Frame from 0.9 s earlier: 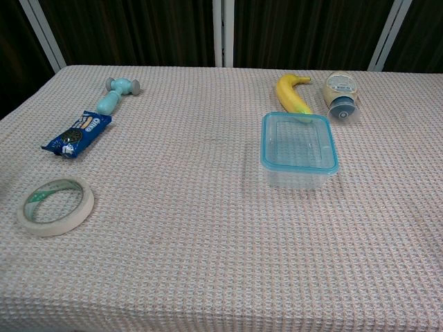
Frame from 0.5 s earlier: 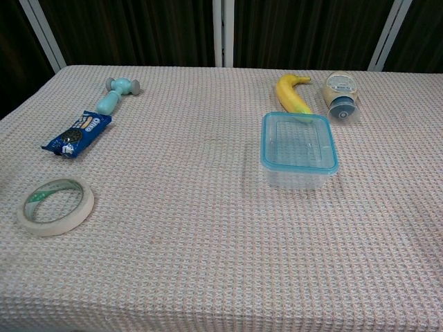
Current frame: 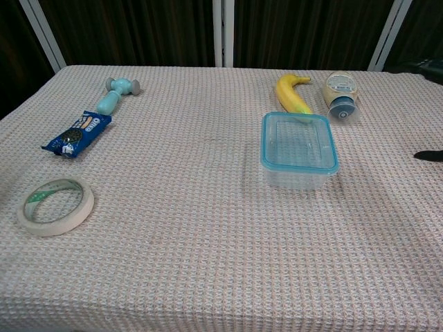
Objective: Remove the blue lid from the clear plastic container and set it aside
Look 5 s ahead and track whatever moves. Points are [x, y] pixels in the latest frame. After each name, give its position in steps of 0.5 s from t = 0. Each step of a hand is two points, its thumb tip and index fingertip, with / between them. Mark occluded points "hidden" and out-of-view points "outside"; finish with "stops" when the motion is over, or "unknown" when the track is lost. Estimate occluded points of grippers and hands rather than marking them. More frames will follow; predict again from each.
blue plastic lid: [298, 142] [282, 139] [248, 130] [242, 128] [242, 128] [240, 127] [235, 121] [235, 121] [240, 126] [242, 136] [242, 139]
clear plastic container: [298, 153] [281, 149] [248, 140] [242, 138] [242, 138] [240, 137] [235, 131] [235, 131] [239, 137] [241, 147] [241, 149]
left robot hand: outside outside outside [64, 126]/[105, 37] [179, 148]/[219, 72] [236, 161]/[264, 96] [217, 148]/[234, 91] [219, 149]/[237, 96] [227, 155]/[242, 105] [229, 168]/[245, 114] [230, 171]/[246, 116]
right robot hand: [415, 156]/[385, 70] [309, 161]/[270, 87] [225, 166]/[183, 94] [336, 112]/[329, 19] outside outside outside outside [377, 166]/[358, 111] [311, 175]/[291, 131] [286, 174]/[269, 139]

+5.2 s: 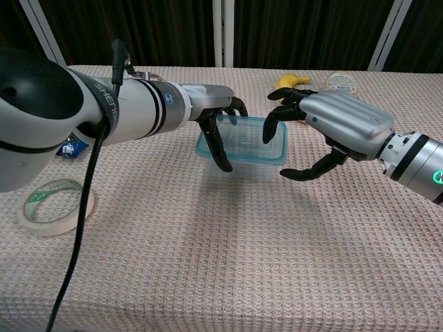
blue plastic lid: [242, 139] [241, 138] [240, 138] [240, 136] [240, 135] [244, 135] [255, 120] [281, 100] [354, 98] [386, 139] [388, 159]
left robot hand: [230, 171]/[246, 116] [228, 171]/[245, 116] [228, 172]/[244, 116] [228, 172]/[243, 116] [228, 173]/[243, 117] [227, 175]/[248, 117] [218, 165]/[242, 101] [179, 135]/[200, 68] [116, 105]/[126, 35] outside outside
right robot hand: [282, 173]/[266, 141] [277, 169]/[261, 138] [276, 165]/[261, 136] [275, 157]/[265, 129] [272, 152]/[270, 129] [266, 149]/[273, 132] [265, 131]/[289, 130] [295, 113]/[320, 114] [367, 109]/[393, 110] [421, 156]/[410, 112] outside

